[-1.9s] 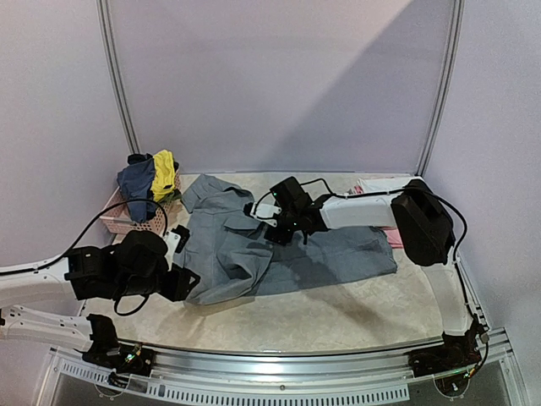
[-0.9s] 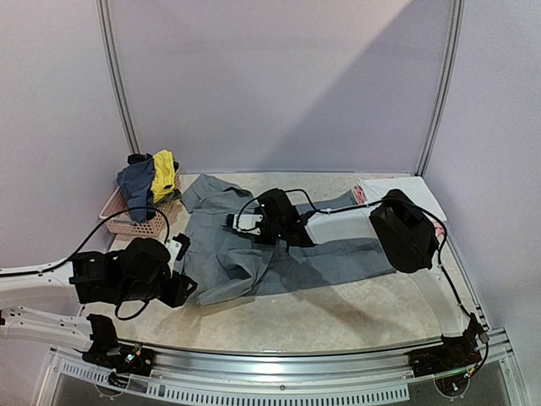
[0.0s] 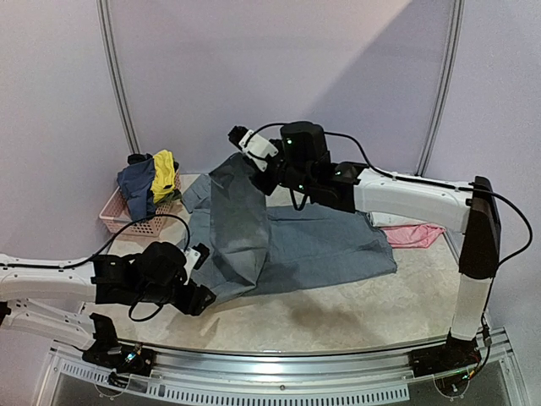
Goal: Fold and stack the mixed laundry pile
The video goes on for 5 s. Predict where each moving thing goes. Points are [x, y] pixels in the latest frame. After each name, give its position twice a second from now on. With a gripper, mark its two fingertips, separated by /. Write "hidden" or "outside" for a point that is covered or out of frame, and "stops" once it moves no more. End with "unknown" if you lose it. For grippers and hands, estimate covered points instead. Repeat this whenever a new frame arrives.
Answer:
robot's left gripper: [197, 288]/[215, 299] [204, 289]/[223, 302] [206, 288]/[224, 303] [201, 285]/[219, 301] [205, 281]/[218, 291] [202, 281]/[213, 287] [213, 279]/[222, 284] [208, 276]/[216, 279] [193, 283]/[205, 285] [165, 265]/[184, 265] [160, 285]/[173, 278]
robot's right gripper: [245, 161]/[245, 160] [279, 163]/[280, 162] [286, 164]/[287, 164] [284, 112]/[285, 113] [290, 115]/[291, 115] [292, 120]/[293, 121] [270, 143]/[270, 143] [281, 164]/[281, 164] [293, 176]/[293, 176] [301, 195]/[302, 195] [313, 213]/[314, 213]

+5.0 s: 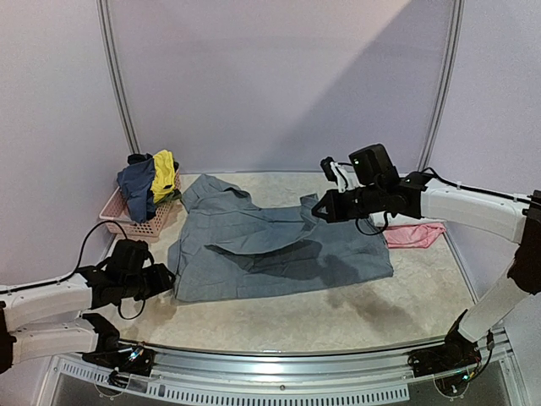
robot's left gripper: [160, 284]/[174, 277] [155, 281]/[164, 271] [159, 284]/[167, 276] [172, 276]/[176, 272] [167, 263]/[167, 263] [162, 263]/[166, 262] [179, 248]/[186, 247] [211, 266]/[216, 267] [195, 265]/[199, 264] stops
robot's right gripper: [313, 212]/[314, 212] [313, 215]/[314, 215] [313, 218]/[314, 218] [313, 219]/[314, 219] [314, 220]/[314, 220] [315, 222]/[315, 222] [319, 227]/[320, 227] [332, 241]/[333, 241] [349, 228]/[350, 228] [356, 248]/[358, 248] [361, 264]/[374, 264]

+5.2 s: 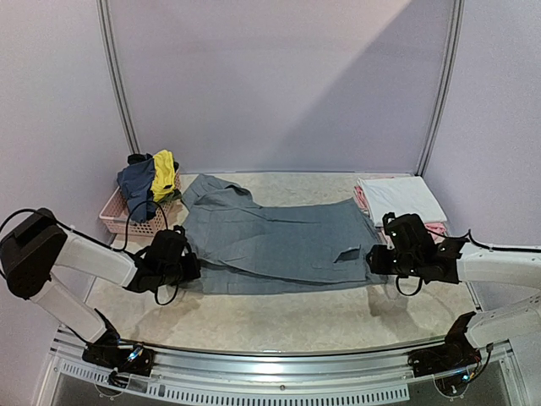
grey long-sleeved shirt: [275, 244] [274, 244] [274, 244] [274, 244] [272, 248] [267, 258] [267, 262] stops
robot's left gripper: [195, 264]/[199, 263] [179, 247]/[188, 244] [226, 245]/[234, 245] [224, 260]/[231, 260] [216, 262]/[222, 262] [203, 284]/[211, 284] [170, 226]/[191, 225] [185, 212]/[203, 214] [193, 210]/[208, 210] [205, 210]/[205, 210] [195, 221]/[195, 221]
robot's right gripper: [367, 257]/[380, 258] [339, 247]/[350, 246] [331, 250]/[340, 249] [336, 259]/[344, 257] [328, 271]/[337, 270] [335, 284]/[344, 282] [325, 257]/[338, 255] [327, 261]/[340, 258] [330, 267]/[343, 264] [331, 268]/[344, 265] [334, 258]/[348, 255]

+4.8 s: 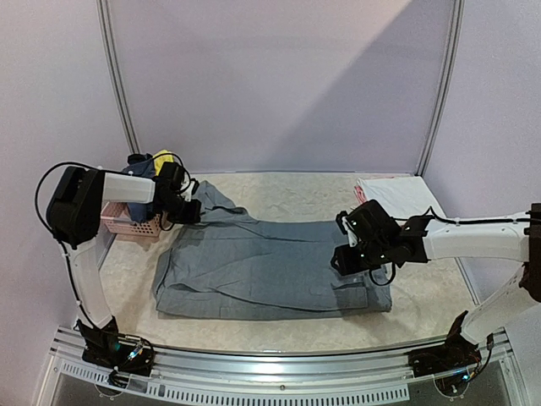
robot's left gripper: [199, 220]/[199, 220] [196, 212]/[196, 212] [189, 213]/[189, 213] [188, 215]/[188, 215] [188, 215]/[188, 215] [189, 214]/[189, 214] [194, 195]/[194, 195] [194, 201]/[194, 201] [188, 205]/[188, 205] [185, 217]/[185, 217] [184, 230]/[184, 230]
robot's right gripper: [332, 263]/[346, 260] [339, 226]/[359, 226] [337, 212]/[354, 214] [333, 212]/[346, 213] [337, 211]/[348, 212] [340, 213]/[342, 213] [346, 211]/[346, 211] [350, 203]/[350, 203] [354, 213]/[355, 213] [357, 220]/[357, 220] [359, 234]/[359, 234]

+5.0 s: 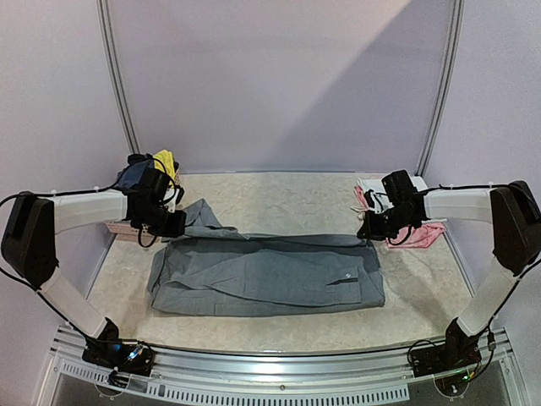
robot's left gripper: [184, 232]/[184, 232] [181, 251]/[185, 251] [189, 225]/[195, 226] [213, 241]/[218, 242] [211, 241]/[220, 242] [187, 224]/[200, 228] [185, 230]/[199, 235] [190, 235]/[191, 235] [191, 214]/[191, 214] [227, 207]/[227, 207] [262, 208]/[262, 208]
robot's right gripper: [359, 235]/[360, 235] [360, 251]/[366, 252] [344, 224]/[353, 226] [328, 250]/[336, 251] [334, 242]/[343, 243] [330, 238]/[341, 238] [327, 237]/[340, 236] [326, 238]/[339, 237] [324, 241]/[338, 239] [332, 230]/[346, 229] [331, 245]/[346, 245]

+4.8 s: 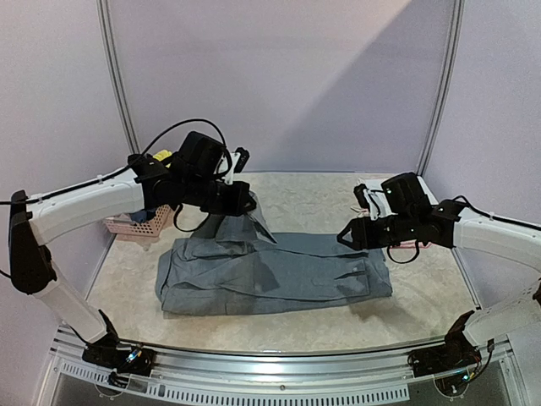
robot's left gripper: [255, 206]/[255, 206] [265, 209]/[265, 209] [262, 198]/[262, 198] [255, 202]/[255, 201] [197, 217]/[214, 216] [166, 231]/[179, 230] [178, 237]/[190, 236] [185, 239]/[196, 238] [187, 242]/[198, 242] stops
robot's right gripper: [337, 239]/[352, 238] [300, 247]/[318, 243] [262, 231]/[282, 223] [267, 225]/[268, 225] [255, 213]/[256, 213] [304, 206]/[305, 205] [335, 218]/[335, 218] [341, 210]/[341, 209] [334, 237]/[338, 232] [351, 235]/[370, 216] [361, 251]/[392, 241]

